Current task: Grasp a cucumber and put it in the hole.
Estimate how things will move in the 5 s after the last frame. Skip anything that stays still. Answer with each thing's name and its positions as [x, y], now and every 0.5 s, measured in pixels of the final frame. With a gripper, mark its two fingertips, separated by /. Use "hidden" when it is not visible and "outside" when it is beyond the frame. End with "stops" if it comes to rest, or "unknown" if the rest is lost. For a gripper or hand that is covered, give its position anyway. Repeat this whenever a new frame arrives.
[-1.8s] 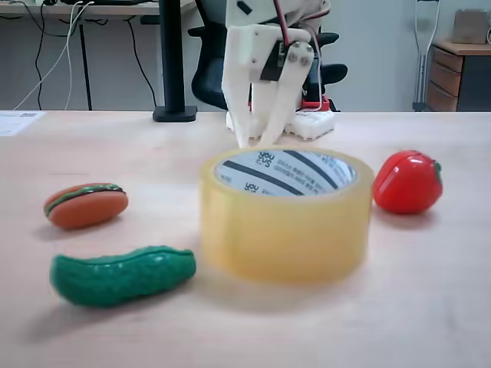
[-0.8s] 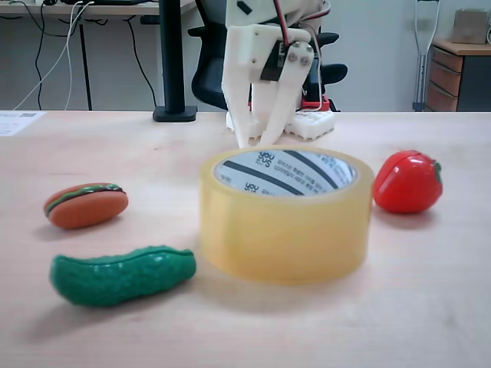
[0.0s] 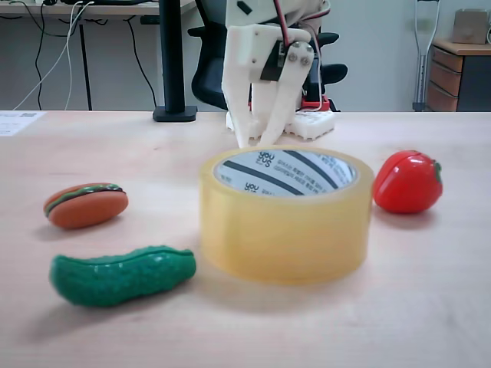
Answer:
white robot gripper: [245, 149]/[262, 149] [245, 149]/[262, 149] [245, 149]/[268, 149] [242, 148]/[269, 149] [231, 90]/[261, 92] [181, 42]/[241, 36] [125, 110]/[190, 106] [91, 180]/[158, 175] [95, 234]/[178, 243] [99, 258]/[180, 283] [94, 263]/[155, 296]

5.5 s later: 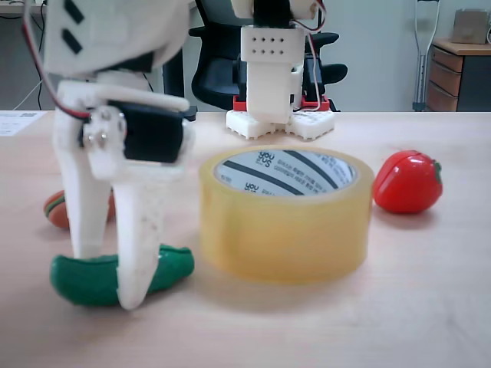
green toy cucumber: [120, 277] [118, 271] [116, 265] [146, 215] [142, 214] [144, 214] stops
white robot gripper: [88, 268]/[130, 308] [89, 266]/[124, 304] [89, 265]/[117, 301] [73, 190]/[101, 201] [85, 150]/[115, 162] [116, 152]/[195, 164] [123, 154]/[212, 163] [121, 149]/[207, 156] [113, 126]/[184, 137] [119, 151]/[185, 162] [120, 168]/[186, 177]

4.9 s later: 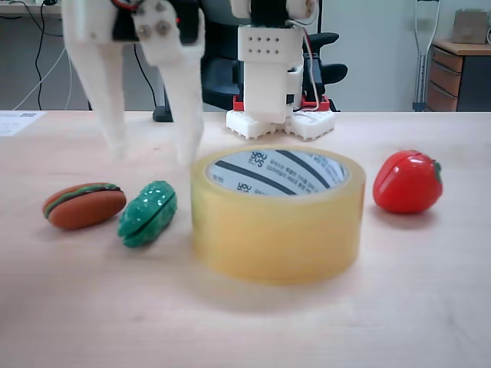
green toy cucumber: [147, 214] [147, 214] [146, 213] [133, 207] [149, 106] [220, 45] [312, 91] [307, 171] [300, 185] [289, 200] [279, 214]
white robot gripper: [119, 159]/[186, 167] [124, 204]/[186, 214] [131, 218]/[177, 228] [124, 212]/[163, 224] [136, 127]/[174, 134] [204, 76]/[241, 80] [286, 81]/[331, 81] [264, 82]/[347, 78] [250, 76]/[373, 70] outside [245, 78]/[298, 82]

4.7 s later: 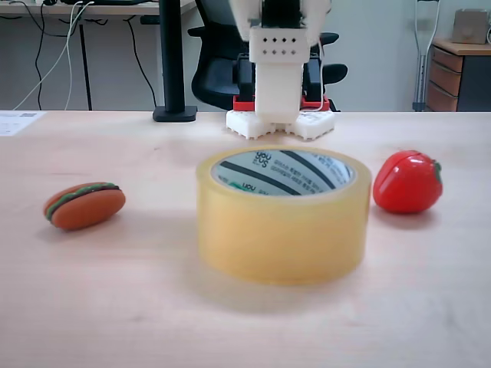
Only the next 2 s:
white robot gripper: [246, 40]/[312, 44] [244, 103]/[289, 107] [243, 124]/[290, 131] [246, 141]/[281, 145] [248, 149]/[271, 150]

